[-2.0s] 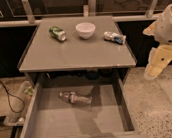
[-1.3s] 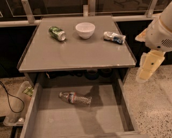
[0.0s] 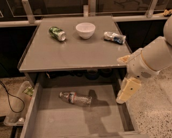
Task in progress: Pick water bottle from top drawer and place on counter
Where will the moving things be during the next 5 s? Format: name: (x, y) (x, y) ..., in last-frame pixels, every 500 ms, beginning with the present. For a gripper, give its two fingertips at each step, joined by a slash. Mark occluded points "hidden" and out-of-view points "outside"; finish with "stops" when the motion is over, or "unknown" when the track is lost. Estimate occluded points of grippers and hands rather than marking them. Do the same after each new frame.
clear plastic water bottle: (76, 98) (76, 98) (76, 98) (76, 98) (76, 98) (76, 98) (76, 98) (76, 98) (76, 98) (76, 98) (73, 102)
robot gripper with yellow fingers: (118, 102)/(117, 60) (108, 109)/(107, 69) (98, 117)/(96, 79) (91, 121)/(90, 84) (87, 119)/(89, 84) (83, 118)/(87, 83) (81, 118)/(86, 83) (78, 119)/(82, 84) (76, 119)/(79, 85) (73, 117)/(76, 89) (71, 111)/(73, 95)

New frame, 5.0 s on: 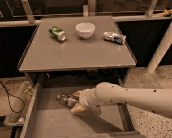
clear plastic water bottle: (73, 102) (73, 102) (74, 100) (74, 93) (77, 80) (86, 64) (86, 57) (90, 51) (93, 46) (94, 42) (90, 42)
robot gripper with yellow fingers: (71, 111)/(73, 95) (71, 108)/(73, 95) (72, 106)/(73, 94) (73, 99)/(73, 85) (77, 87)/(76, 73) (85, 70)/(84, 55) (86, 63)/(85, 48) (89, 57)/(89, 44) (92, 51)/(94, 39) (92, 47)/(95, 36) (89, 46)/(91, 36)

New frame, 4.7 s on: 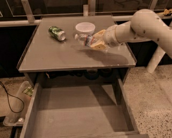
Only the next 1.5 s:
clear plastic water bottle: (92, 42) (90, 42) (89, 42) (89, 45)
robot gripper with yellow fingers: (91, 47)/(93, 36) (88, 46)/(91, 36) (88, 46)/(91, 35) (87, 49)/(89, 37)

